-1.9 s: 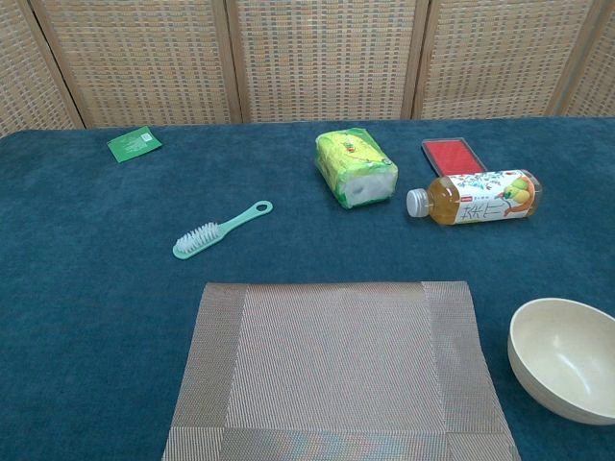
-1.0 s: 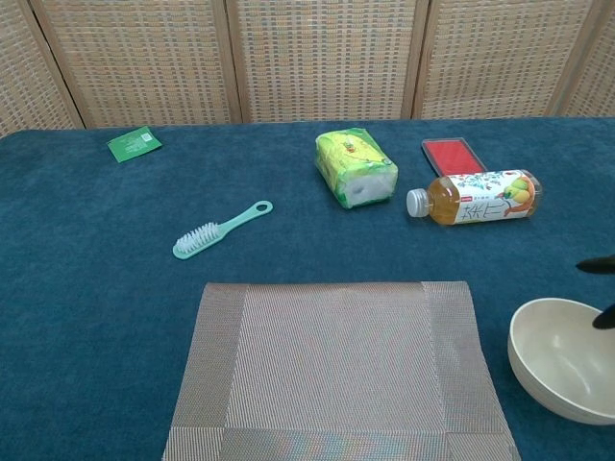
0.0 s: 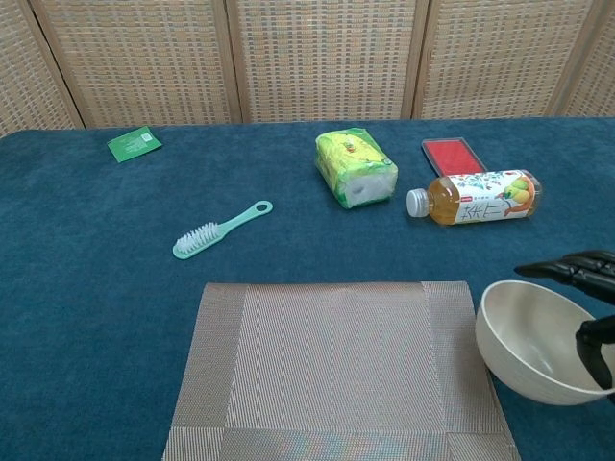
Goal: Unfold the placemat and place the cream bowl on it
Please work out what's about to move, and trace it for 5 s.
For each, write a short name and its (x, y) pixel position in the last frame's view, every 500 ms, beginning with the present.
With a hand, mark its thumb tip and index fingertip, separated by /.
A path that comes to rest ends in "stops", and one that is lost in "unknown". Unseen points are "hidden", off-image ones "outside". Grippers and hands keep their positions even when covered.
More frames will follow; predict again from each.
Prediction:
cream bowl: (548, 343) (580, 203) (613, 190) (613, 204) (613, 210) stops
grey-brown woven placemat: (339, 376) (339, 376) (339, 376) (339, 376) (339, 376) (339, 376) (339, 376) (339, 376) (346, 371) (354, 366) (359, 363)
left robot hand: outside outside outside outside outside (20, 289)/(60, 184) (110, 450)/(221, 392) (148, 459)/(229, 447) (168, 459)/(243, 454) (185, 459)/(255, 446) (202, 458)/(260, 446)
right robot hand: (611, 399)/(607, 386) (613, 235)/(613, 221) outside outside outside outside outside outside outside outside outside

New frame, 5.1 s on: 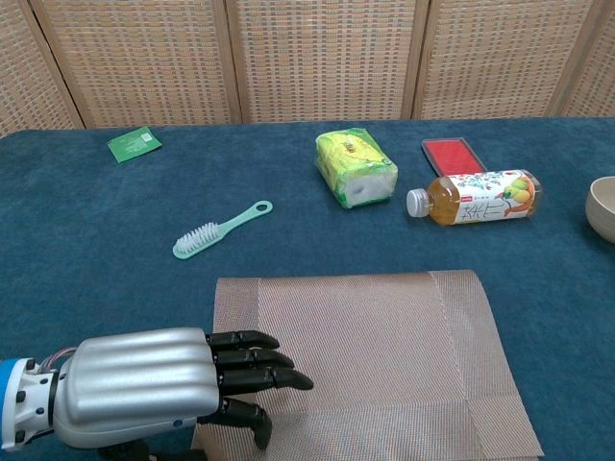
grey-brown woven placemat: (359, 363) (360, 362) (359, 355) (344, 329) (319, 280) (317, 288) (317, 288) (317, 288) (317, 288) (317, 288) (311, 285)
left robot hand: (205, 457)/(261, 447) (217, 449)/(227, 455) (238, 387)/(246, 391) (252, 171)/(259, 167) (187, 116)/(183, 97) (154, 124)/(117, 56) outside outside outside outside outside
right robot hand: outside outside outside outside outside outside outside (568, 395)/(443, 289) (519, 431)/(394, 337) (494, 425)/(375, 344) (442, 380)/(356, 314)

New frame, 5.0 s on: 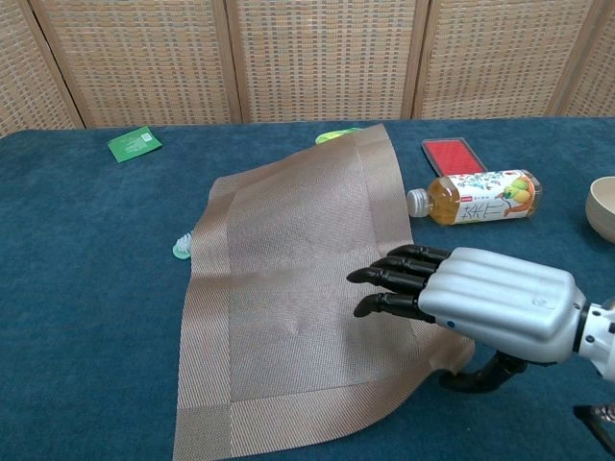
grey-brown woven placemat: (311, 285) (317, 295) (350, 309) (415, 309) (431, 275) (429, 272) (429, 274) (429, 274) (429, 274) (430, 274) (440, 271)
left robot hand: outside outside outside outside outside (0, 158)/(27, 60) (118, 251)/(186, 162) (215, 327)/(292, 269) (236, 358)/(309, 303) (244, 364)/(319, 311) (262, 349)/(320, 318)
right robot hand: (442, 380)/(356, 314) (431, 363)/(416, 363) (471, 346)/(460, 349) (563, 270)/(549, 270) (528, 170)/(513, 166) (595, 130)/(548, 59) outside outside outside outside outside

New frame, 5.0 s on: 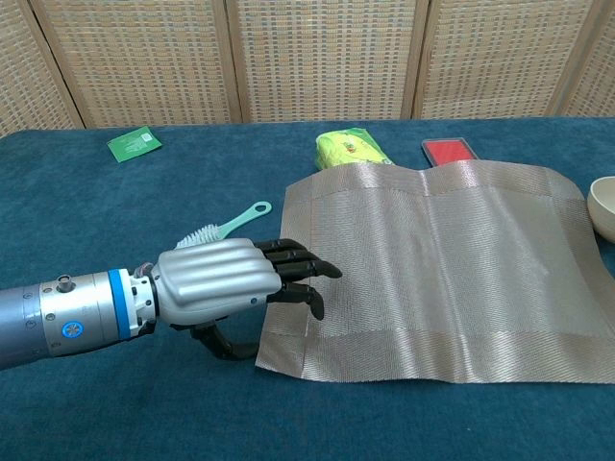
grey-brown woven placemat: (440, 271) (440, 271) (440, 272) (431, 274) (383, 290) (312, 320) (299, 338) (303, 353) stops
left robot hand: (262, 349)/(320, 318) (258, 357)/(313, 335) (275, 349)/(287, 349) (264, 324)/(271, 325) (187, 294)/(197, 293) (94, 302)/(108, 300) (80, 385)/(93, 385) (77, 420)/(107, 408) (57, 436)/(172, 351) (35, 300)/(139, 153) outside

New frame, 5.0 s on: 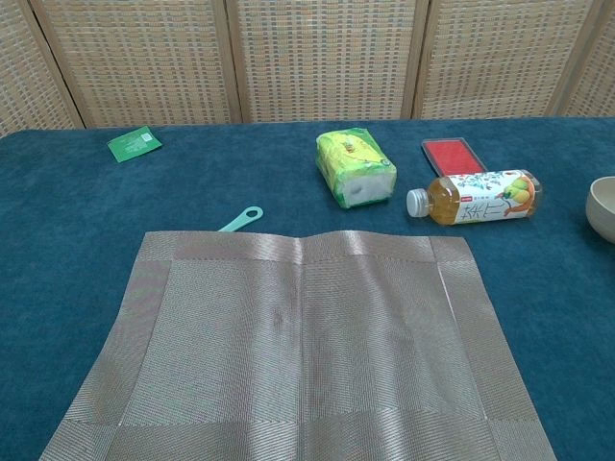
cream bowl: (613, 212) (613, 212) (613, 212) (613, 210) (613, 179) (516, 164) (378, 231) (289, 289) (298, 298) stops
right robot hand: outside outside outside outside outside (524, 210)/(530, 189) (424, 268)/(423, 254) (336, 321)/(332, 307) (365, 343)/(275, 305) (439, 286)/(319, 211) (524, 222)/(408, 123)

